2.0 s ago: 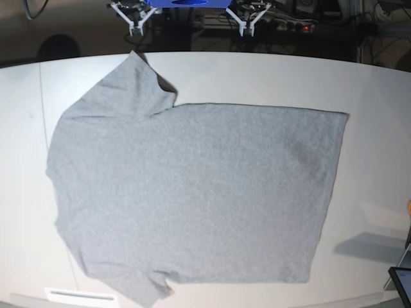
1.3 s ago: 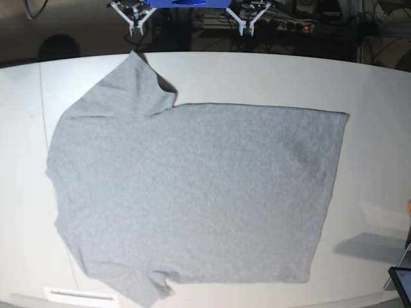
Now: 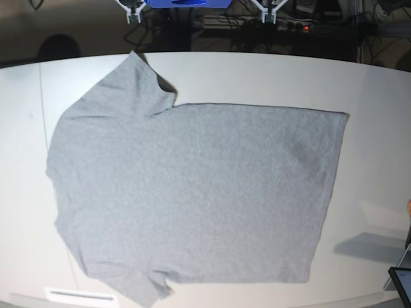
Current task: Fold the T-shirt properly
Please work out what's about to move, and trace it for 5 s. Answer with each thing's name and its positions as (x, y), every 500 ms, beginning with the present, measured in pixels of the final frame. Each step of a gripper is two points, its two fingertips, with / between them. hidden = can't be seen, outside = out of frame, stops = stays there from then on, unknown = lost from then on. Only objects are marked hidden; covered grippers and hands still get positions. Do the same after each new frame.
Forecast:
robot's left gripper: (261, 1)/(261, 1) (272, 4)/(272, 4) (293, 17)/(293, 17) (296, 41)/(296, 41) (330, 61)/(330, 61) (352, 71)/(352, 71) (351, 71)/(351, 71) (353, 74)/(353, 74) stops
robot's right gripper: (141, 0)/(141, 0) (131, 1)/(130, 1) (98, 15)/(97, 15) (87, 34)/(87, 34) (94, 63)/(93, 63) (131, 64)/(115, 64) (138, 66)/(114, 62) (125, 68)/(106, 59) (140, 70)/(121, 62) (149, 71)/(130, 64) (140, 66)/(139, 66)

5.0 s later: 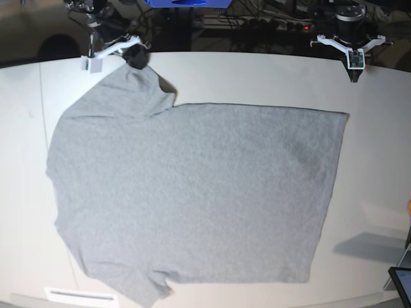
gray T-shirt: (185, 185) (185, 185) (185, 185) (185, 185) (185, 185) (185, 185) (185, 185) (185, 185) (185, 185) (194, 180) (196, 182)
robot's left gripper: (353, 75)/(353, 75) (385, 86)/(373, 91) (367, 85)/(356, 89) (377, 82)/(357, 93) (364, 93)/(347, 104) (345, 110)/(327, 118) (339, 116)/(322, 125) (320, 122)/(312, 125) (316, 119)/(316, 119) (327, 115)/(326, 115) (331, 124)/(330, 124)
robot's right gripper: (140, 66)/(139, 66) (142, 66)/(142, 66) (143, 65)/(142, 65) (143, 65)/(142, 65) (143, 65)/(142, 65) (144, 66)/(143, 66) (144, 67)/(143, 67) (144, 67)/(143, 67) (144, 67)/(143, 67) (138, 71)/(138, 71) (141, 90)/(140, 90)

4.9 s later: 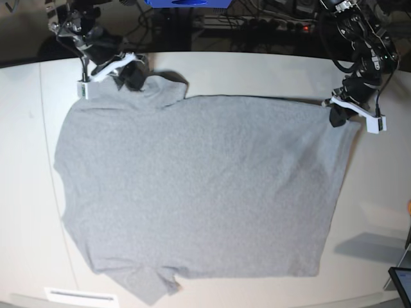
gray T-shirt: (196, 181) (198, 185) (199, 188) (199, 193) (197, 200) (194, 207) (192, 209) stops
robot's left gripper: (330, 121)/(330, 121) (336, 121)/(336, 121) (331, 125)/(331, 125) (334, 136)/(333, 136) (330, 146)/(329, 147) (333, 160)/(333, 161) (331, 171)/(330, 171) (332, 175)/(332, 176) (355, 171)/(340, 192) (330, 151)/(313, 157) (320, 147)/(320, 147)
robot's right gripper: (139, 86)/(138, 86) (144, 114)/(143, 114) (146, 139)/(146, 139) (146, 161)/(145, 161) (146, 181)/(145, 181) (126, 199)/(126, 199) (122, 206)/(121, 205) (120, 208)/(120, 208) (130, 206)/(111, 202) (137, 171)/(120, 168) (150, 125)/(150, 125)

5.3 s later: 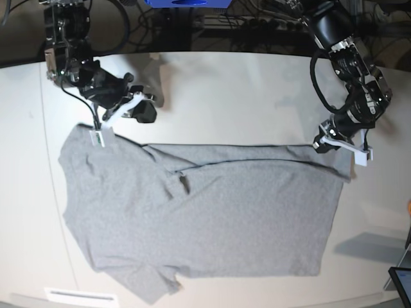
robot's left gripper: (314, 147)/(313, 147) (310, 156)/(310, 157) (308, 160)/(308, 161) (301, 170)/(301, 170) (309, 179)/(309, 179) (309, 186)/(309, 187) (320, 199)/(320, 199) (338, 152)/(338, 152) (343, 147)/(343, 147) (344, 151)/(343, 151) (344, 151)/(344, 151)
robot's right gripper: (151, 120)/(151, 120) (151, 120)/(151, 120) (151, 120)/(151, 120) (151, 120)/(151, 120) (151, 120)/(151, 120) (151, 119)/(151, 119) (157, 115)/(157, 115) (203, 138)/(202, 138) (233, 156)/(233, 157) (218, 171)/(218, 171) (211, 178)/(211, 178)

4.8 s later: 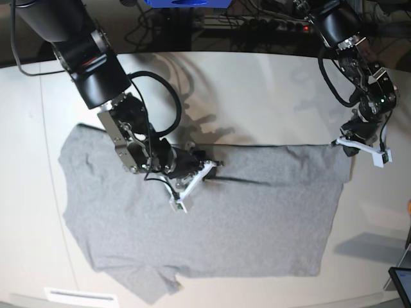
gray T-shirt: (193, 210) (193, 210) (193, 210) (193, 210) (193, 210) (193, 210) (193, 210) (193, 209) (194, 204) (195, 200) (192, 189)
robot's left gripper: (344, 151)/(343, 151) (344, 151)/(344, 151) (344, 151)/(344, 151) (350, 163)/(349, 163) (343, 177)/(328, 179) (341, 171)/(324, 172) (333, 183)/(332, 183) (321, 175)/(320, 175) (312, 166)/(312, 166) (309, 148)/(309, 148) (310, 132)/(310, 132)
robot's right gripper: (212, 174)/(212, 174) (208, 186)/(208, 186) (204, 184)/(204, 184) (187, 200)/(187, 200) (140, 176)/(130, 175) (141, 164)/(117, 163) (118, 178)/(116, 178) (109, 171)/(109, 171) (110, 163)/(109, 163) (109, 155)/(108, 155) (105, 142)/(105, 142)

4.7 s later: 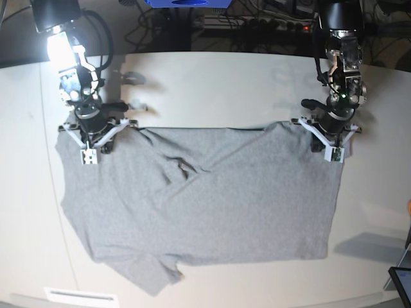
gray T-shirt: (194, 196) (191, 186) (188, 175) (185, 167) (185, 162) (184, 158) (184, 157) stops
robot's left gripper: (311, 144)/(310, 144) (309, 131)/(309, 131) (302, 118)/(301, 118) (305, 113)/(305, 113) (307, 106)/(307, 106) (305, 98)/(305, 98) (306, 95)/(306, 95) (307, 98)/(307, 98) (307, 105)/(307, 105) (330, 147)/(330, 147) (339, 173)/(339, 173)
robot's right gripper: (107, 150)/(107, 150) (93, 134)/(93, 134) (84, 123)/(84, 123) (85, 113)/(85, 113) (82, 107)/(81, 107) (81, 100)/(81, 100) (81, 98)/(81, 98) (83, 98)/(83, 98) (85, 113)/(85, 113) (59, 152)/(56, 151) (79, 205)/(69, 204)

